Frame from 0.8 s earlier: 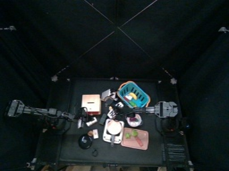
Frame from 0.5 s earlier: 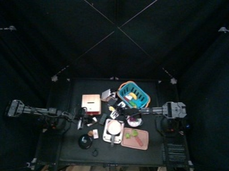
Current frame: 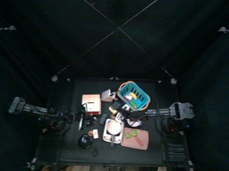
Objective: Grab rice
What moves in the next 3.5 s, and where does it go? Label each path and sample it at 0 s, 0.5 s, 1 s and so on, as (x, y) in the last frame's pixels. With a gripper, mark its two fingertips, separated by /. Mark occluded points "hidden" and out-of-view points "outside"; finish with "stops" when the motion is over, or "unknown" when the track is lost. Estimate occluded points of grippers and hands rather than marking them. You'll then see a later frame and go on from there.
robot's left gripper: (96, 121)/(95, 127) (92, 118)/(93, 125) (92, 122)/(95, 128) (94, 128)/(99, 132) (93, 135)/(100, 139) (94, 136)/(102, 139) (94, 135)/(101, 137) (93, 134)/(100, 137)
robot's right gripper: (113, 116)/(117, 110) (113, 116)/(118, 110) (116, 117)/(120, 111) (120, 118)/(124, 112) (121, 118)/(125, 112) stops

